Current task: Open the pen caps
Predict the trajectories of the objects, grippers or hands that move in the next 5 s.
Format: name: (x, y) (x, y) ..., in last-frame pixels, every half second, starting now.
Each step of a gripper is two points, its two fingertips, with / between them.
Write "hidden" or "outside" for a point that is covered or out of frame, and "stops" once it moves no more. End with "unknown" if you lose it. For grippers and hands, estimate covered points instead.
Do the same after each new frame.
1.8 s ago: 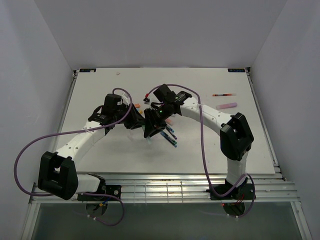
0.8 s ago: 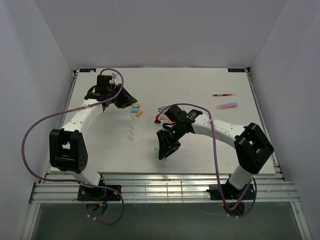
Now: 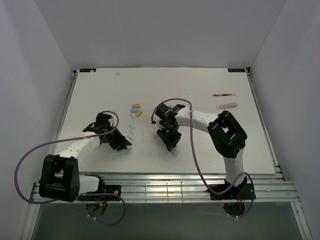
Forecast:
purple highlighter body: (226, 106) (226, 106) (226, 106) (226, 106) (226, 106) (226, 106) (226, 106) (226, 107) (225, 112) (218, 115) (179, 120)
purple highlighter cap: (234, 105) (234, 105) (234, 105) (234, 105) (234, 105) (234, 105) (234, 105) (234, 105) hidden hidden (159, 119)
robot's left gripper: (129, 146)/(130, 144) (129, 146)/(130, 144) (128, 144)/(132, 139) (126, 140)/(131, 134) (127, 134)/(132, 129) (130, 131)/(135, 126) (131, 130)/(136, 126) (131, 131)/(136, 126) (132, 129)/(137, 125) (133, 130)/(138, 125) (143, 118)/(147, 113)
robot's right gripper: (169, 150)/(172, 148) (166, 146)/(168, 143) (166, 145)/(169, 142) (160, 130)/(166, 126) (200, 95)/(208, 98) (221, 91)/(230, 98) (221, 96)/(229, 104) (218, 101)/(227, 108) (222, 108)/(225, 111) (217, 117)/(220, 119) (169, 127)/(172, 127)

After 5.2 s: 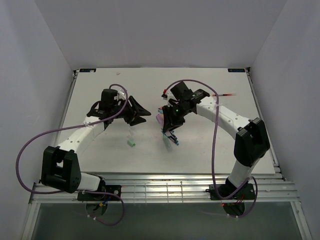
purple highlighter body: (163, 125) (158, 130) (158, 131) (157, 131) (158, 133) (163, 149) (165, 149) (166, 149) stops
purple highlighter cap: (159, 119) (153, 123) (153, 125) (152, 125) (153, 127) (138, 101) (133, 127) (129, 150) (129, 156) (132, 155) (133, 155)
robot's left gripper: (146, 120)/(151, 114) (152, 125)/(157, 118) (152, 124)/(155, 121) (153, 123)/(155, 121) (153, 125)/(155, 123) (140, 100)/(141, 98) (133, 128)/(135, 126) (131, 150)/(132, 148) (131, 157)/(133, 155) (129, 156)/(134, 151) (128, 155)/(134, 147)
robot's right gripper: (164, 131)/(167, 131) (157, 134)/(160, 133) (156, 134)/(159, 133) (153, 131)/(157, 130) (156, 134)/(158, 134) (162, 150)/(164, 150) (164, 150)/(166, 149) (166, 151)/(168, 150) (166, 151)/(168, 150) (167, 150)/(169, 149) (167, 149)/(172, 146)

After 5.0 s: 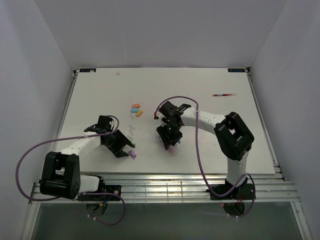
thin red-orange pen: (223, 95) (223, 95) (223, 95) (223, 95) (223, 95) (223, 95) (223, 95) (223, 96) (207, 109) (170, 132) (161, 133)
clear pen cap: (233, 94) (233, 94) (233, 94) (233, 94) (233, 94) (233, 94) (233, 94) hidden hidden (162, 124) (152, 125)
robot's left gripper: (128, 154)/(134, 147) (127, 146)/(133, 138) (127, 139)/(134, 132) (127, 138)/(134, 131) (128, 139)/(135, 132) (128, 139)/(135, 133) (128, 139)/(135, 133) (128, 140)/(135, 133) (132, 131)/(138, 124) (136, 126)/(141, 117) (143, 130)/(148, 121)
robot's right gripper: (166, 148)/(172, 145) (163, 116)/(171, 114) (204, 83)/(211, 89) (215, 87)/(221, 93) (217, 89)/(224, 94) (218, 91)/(225, 97) (218, 95)/(225, 99) (222, 99)/(222, 99) (209, 101)/(210, 101) (170, 133)/(171, 133) (159, 136)/(159, 136)

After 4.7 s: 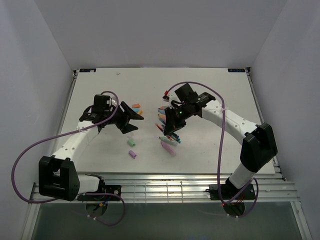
thin red-orange pen: (164, 133) (159, 134) (155, 134) (154, 135) (153, 137) (162, 147) (175, 162) (171, 156) (169, 153) stops
clear pen cap: (155, 124) (150, 125) (145, 126) (144, 127) (143, 128) (141, 123) (136, 121) (132, 148) (130, 161) stops
robot's left gripper: (138, 128)/(143, 118) (144, 128)/(148, 121) (145, 126)/(147, 122) (147, 125)/(147, 124) (147, 127)/(147, 125) (146, 126)/(147, 125) (139, 118)/(139, 117) (133, 153)/(133, 152) (131, 163)/(131, 161) (132, 160)/(133, 158) (131, 160)/(133, 158)
robot's right gripper: (165, 134)/(165, 134) (157, 136)/(158, 136) (156, 135)/(157, 135) (154, 136)/(156, 136) (150, 137)/(152, 137) (156, 145)/(156, 145) (171, 162)/(172, 161) (166, 155)/(167, 155) (166, 153)/(166, 153) stops

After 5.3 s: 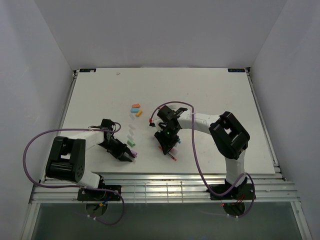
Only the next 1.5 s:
robot's left gripper: (131, 160)/(133, 157) (128, 159)/(132, 154) (127, 153)/(132, 146) (129, 146)/(139, 134)
robot's right gripper: (165, 153)/(167, 151) (165, 150)/(168, 148) (166, 144)/(170, 141) (178, 157)/(191, 151)

